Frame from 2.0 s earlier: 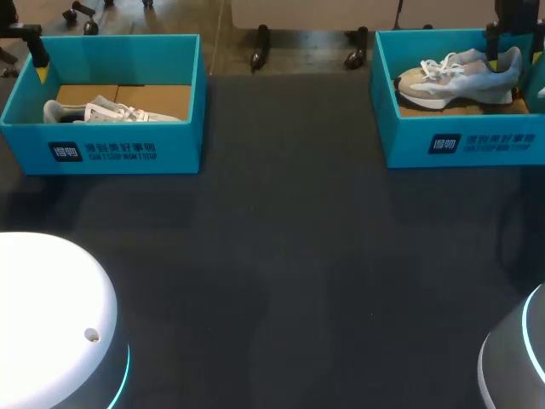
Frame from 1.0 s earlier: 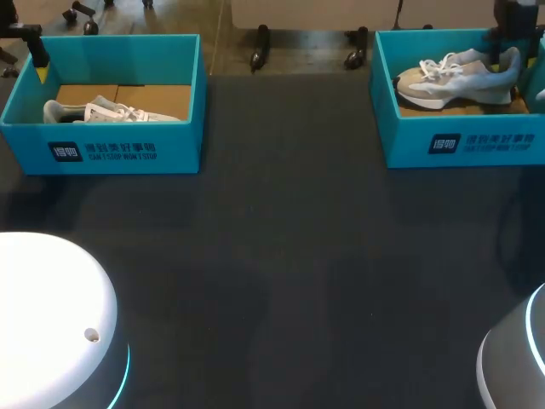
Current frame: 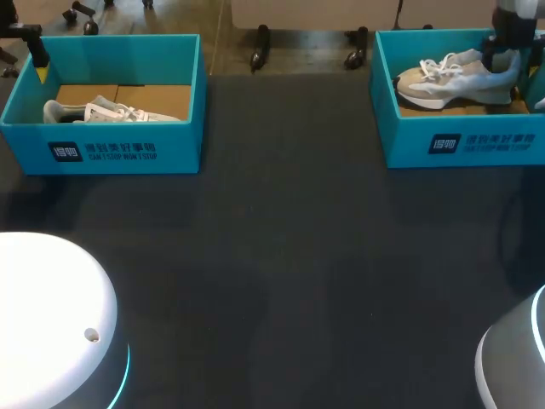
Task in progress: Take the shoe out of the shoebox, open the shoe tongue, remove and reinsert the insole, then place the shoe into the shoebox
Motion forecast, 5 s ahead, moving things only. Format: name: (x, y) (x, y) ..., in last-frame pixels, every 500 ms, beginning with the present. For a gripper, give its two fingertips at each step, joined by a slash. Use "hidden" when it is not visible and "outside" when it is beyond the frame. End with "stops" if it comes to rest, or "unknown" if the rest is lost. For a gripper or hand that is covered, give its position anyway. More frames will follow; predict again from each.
beige and white sneaker: (461, 80) (461, 80) (458, 81) (457, 80) (459, 71) (465, 51) (465, 29) (464, 24) (456, 45) (448, 66) (438, 86)
robot's right gripper: (490, 81)/(526, 76) (491, 84)/(522, 79) (504, 82)/(518, 80) (507, 79)/(515, 78) (515, 71)/(522, 70) (524, 53)/(531, 53) (526, 27)/(533, 26) (534, 18)/(542, 17) (533, 33)/(542, 32) (523, 52)/(532, 50) (506, 102)/(516, 100)

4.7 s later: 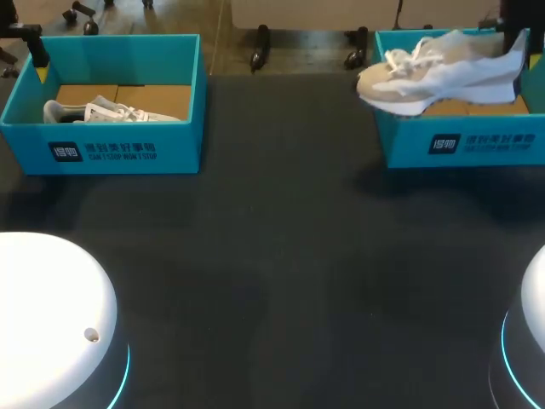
beige and white sneaker: (445, 74) (434, 94) (423, 114) (407, 141) (384, 177) (382, 183) (349, 226) (314, 263) (295, 269) (293, 276) (287, 281)
robot's right gripper: (517, 71)/(526, 70) (495, 111)/(504, 110) (496, 112)/(505, 111) (486, 126)/(495, 124) (456, 173)/(464, 172) (459, 176)/(468, 175) (430, 217)/(439, 216) (396, 250)/(405, 249) (377, 258)/(386, 258) (374, 263)/(383, 263) (367, 270)/(375, 270)

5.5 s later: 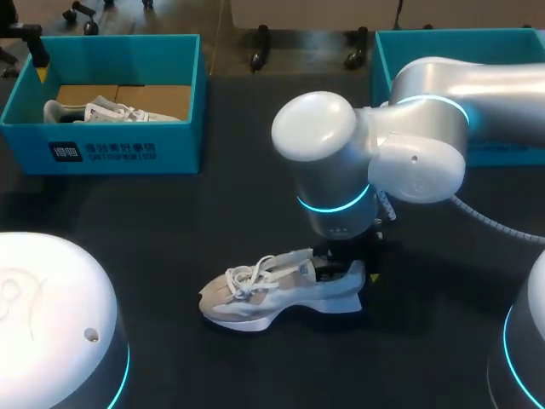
robot's right gripper: (362, 278)/(371, 278) (360, 283)/(368, 283) (347, 283)/(373, 281) (335, 264)/(384, 259) (359, 254)/(405, 241) (379, 259)/(408, 238) (395, 252)/(407, 230) (400, 259)/(413, 231) (402, 278)/(412, 243) (411, 273)/(418, 238) (422, 281)/(425, 242)

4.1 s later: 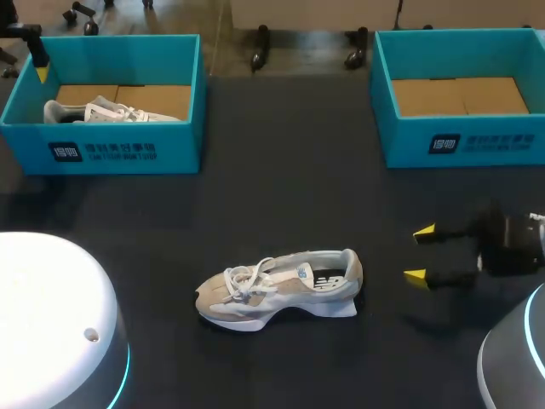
robot's right gripper: (407, 276)/(416, 242) (412, 274)/(418, 238) (423, 282)/(425, 242) (414, 291)/(414, 250) (389, 292)/(386, 251) (384, 297)/(380, 255) (357, 293)/(352, 251) (352, 300)/(345, 257) (344, 301)/(338, 260) (339, 304)/(333, 261) (332, 305)/(326, 264)

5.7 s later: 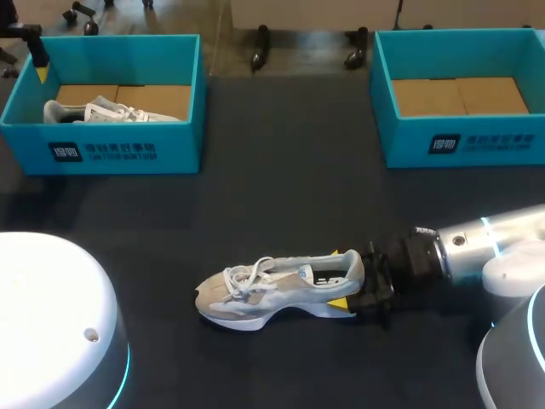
robot's left gripper: (40, 79)/outside (40, 79)/outside (40, 79)/outside (40, 79)/outside (44, 76)/outside (62, 102)/(23, 91) (72, 140)/(51, 115) (57, 146)/(64, 117) (103, 196)/(134, 164) (114, 215)/(152, 182) (121, 217)/(160, 182)

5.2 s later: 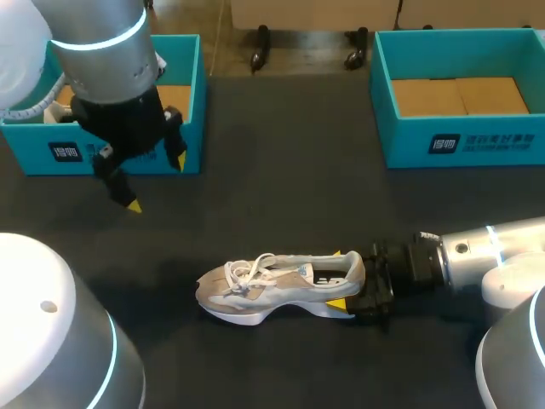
robot's left gripper: (139, 204)/(175, 166) (126, 183)/(157, 147) (127, 178)/(150, 145) (151, 180)/(149, 151) (197, 201)/(168, 180) (216, 195)/(169, 188) (243, 201)/(190, 212) (245, 192)/(200, 220) (244, 194)/(219, 232) (240, 201)/(241, 239) (227, 210)/(253, 240)

